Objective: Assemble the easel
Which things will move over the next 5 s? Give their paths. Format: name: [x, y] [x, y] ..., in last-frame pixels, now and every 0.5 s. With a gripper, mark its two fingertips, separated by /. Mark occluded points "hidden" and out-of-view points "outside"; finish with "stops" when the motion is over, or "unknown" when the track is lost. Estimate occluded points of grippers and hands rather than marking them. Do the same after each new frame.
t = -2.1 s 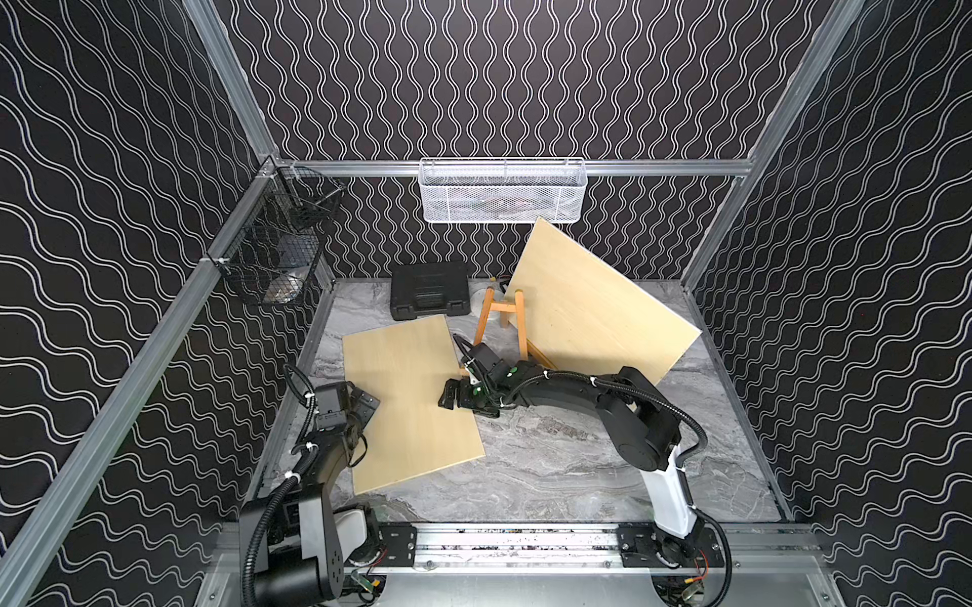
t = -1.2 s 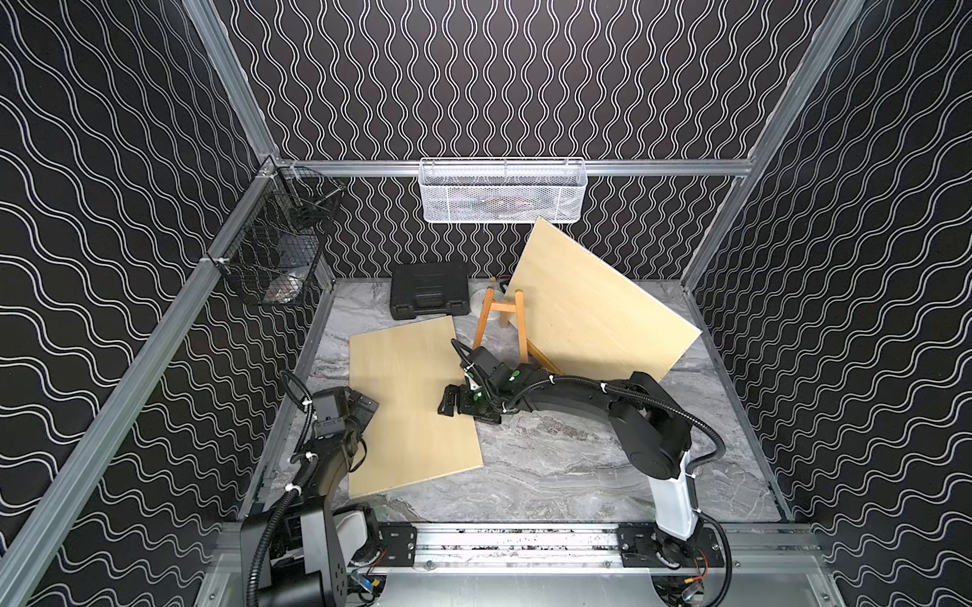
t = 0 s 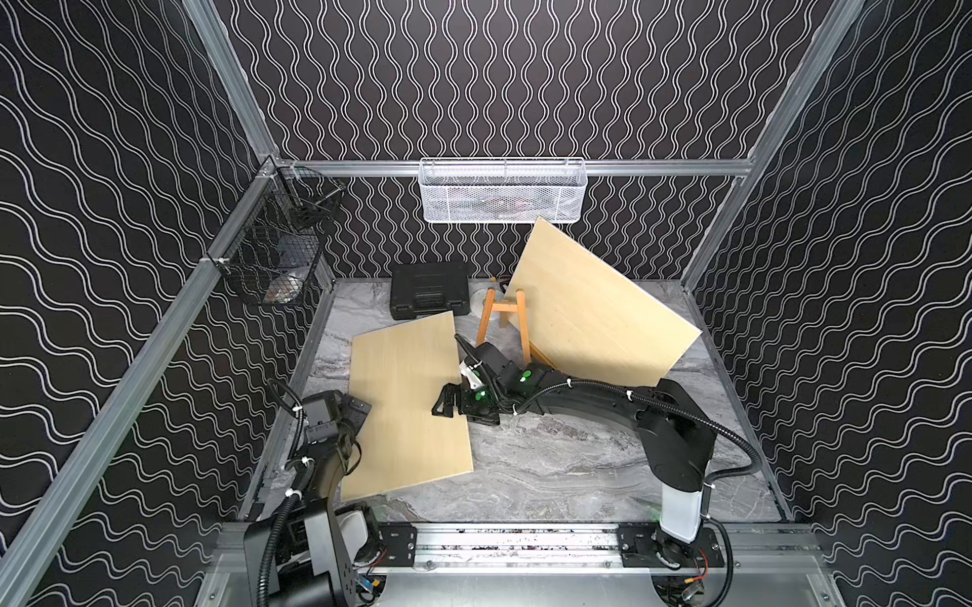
light plywood board: [404, 401] [407, 401] [413, 401] [418, 396] [412, 388] [412, 385] [415, 387] [442, 386] [470, 391] [482, 401] [480, 400]
robot's left gripper: [348, 440]/[365, 408] [351, 440]/[367, 408] [355, 440]/[371, 408] [362, 434]/[378, 402] [364, 436]/[380, 404] [371, 441]/[385, 408] [376, 448]/[391, 413] [366, 431]/[386, 397] [366, 405]/[393, 379] [367, 385]/[399, 365] [369, 374]/[403, 357]
robot's right gripper: [432, 412]/[465, 419] [435, 413]/[468, 421] [442, 412]/[473, 421] [443, 408]/[473, 418] [433, 393]/[457, 399] [434, 391]/[444, 392] [444, 388]/[447, 388] [474, 386]/[476, 385] [503, 393]/[506, 392] [517, 401]/[519, 399] [511, 403]/[517, 397]

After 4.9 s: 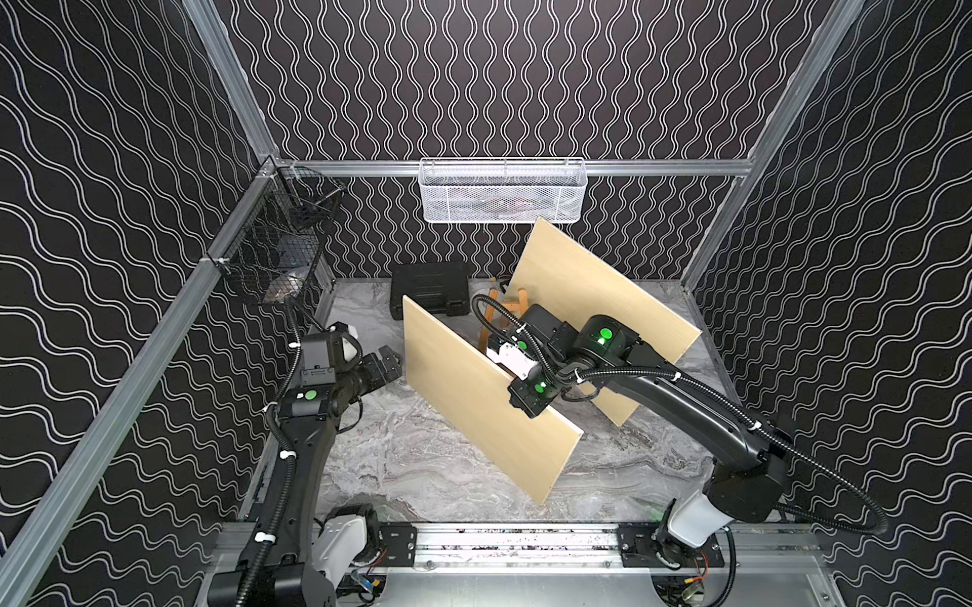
light plywood board: [480, 401] [481, 399] [479, 402] [491, 407] [528, 398] [571, 396] [586, 394] [595, 393] [594, 385] [591, 378] [592, 369]
small orange wooden easel: [506, 335] [506, 335] [506, 335] [506, 335] [506, 335] [506, 335] [506, 335] [506, 335] [500, 340] [495, 351] [495, 353]
robot's left gripper: [369, 375]/[402, 358] [371, 369]/[404, 353] [367, 361]/[402, 346] [357, 345]/[395, 331] [371, 339]/[407, 328] [442, 342]/[474, 342] [472, 331]/[496, 336] [478, 327]/[493, 332] [476, 332]/[483, 335] [475, 342]/[481, 346] [469, 339]/[482, 348]
robot's right gripper: [514, 403]/[517, 400] [494, 393]/[503, 385] [490, 385]/[493, 382] [505, 384]/[507, 382] [552, 377]/[554, 376] [595, 378]/[598, 377] [622, 379]/[625, 378] [623, 379]/[627, 378] [624, 373]/[627, 371] [627, 368]/[630, 367] [631, 366]/[634, 365]

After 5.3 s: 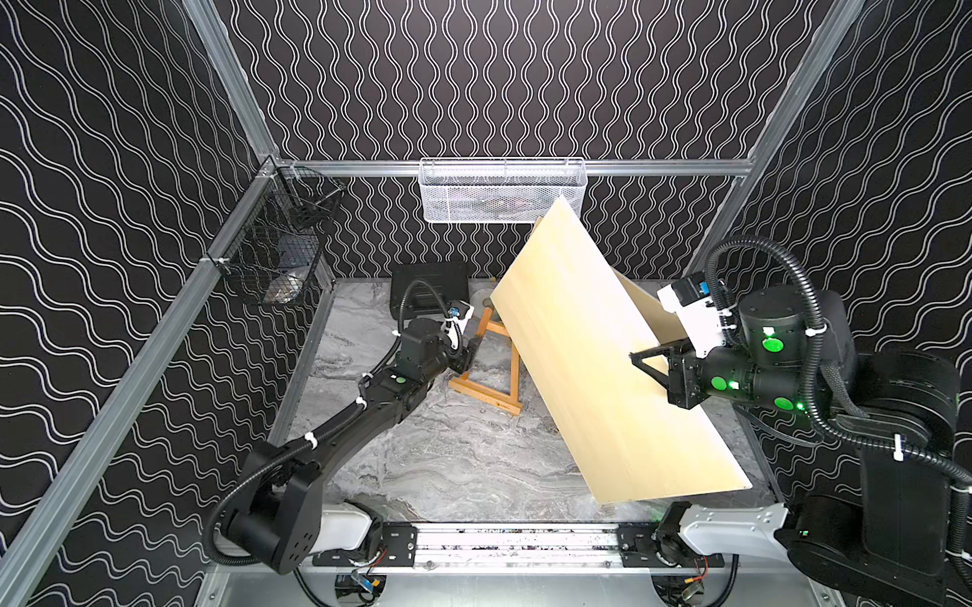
light plywood board: [592, 363] [553, 345] [524, 349] [516, 354] [512, 359] [510, 358] [502, 352] [494, 347] stops
robot's left gripper: [460, 326]/[481, 338] [436, 337]/[462, 338] [433, 392]/[455, 389] [439, 409]/[457, 405] [443, 404]/[460, 401] [442, 405]/[459, 401] [436, 394]/[454, 390] [431, 395]/[451, 391] [430, 396]/[451, 391] [428, 391]/[449, 386] [415, 373]/[450, 365]
robot's right gripper: [635, 357]/[638, 356] [592, 338]/[594, 336] [552, 337]/[554, 334] [536, 334]/[538, 331] [526, 340]/[528, 338] [511, 341]/[513, 339] [512, 327]/[514, 325] [505, 325]/[507, 324] [505, 322]/[514, 318] [503, 319]/[520, 310] [524, 278]/[562, 268]

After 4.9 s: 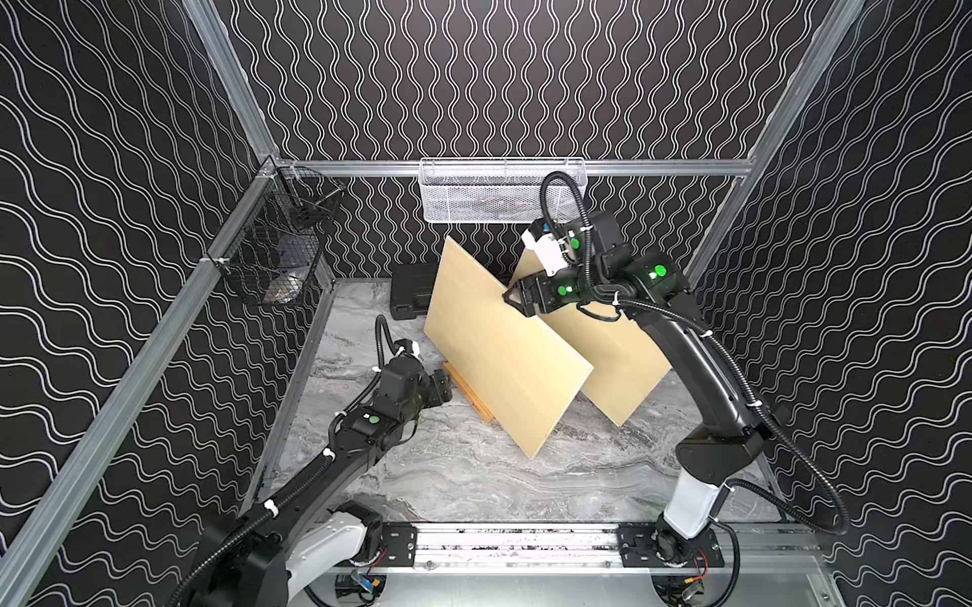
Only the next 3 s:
robot's left gripper: [422, 381]/[450, 375] [394, 341]/[433, 330] [371, 357]/[409, 349] [380, 363]/[417, 362] stops
robot's right gripper: [506, 297]/[538, 284] [683, 237]/[728, 257] [729, 355]/[757, 391] [669, 376]/[700, 401] [636, 365]/[670, 379] [630, 360]/[666, 371] unknown

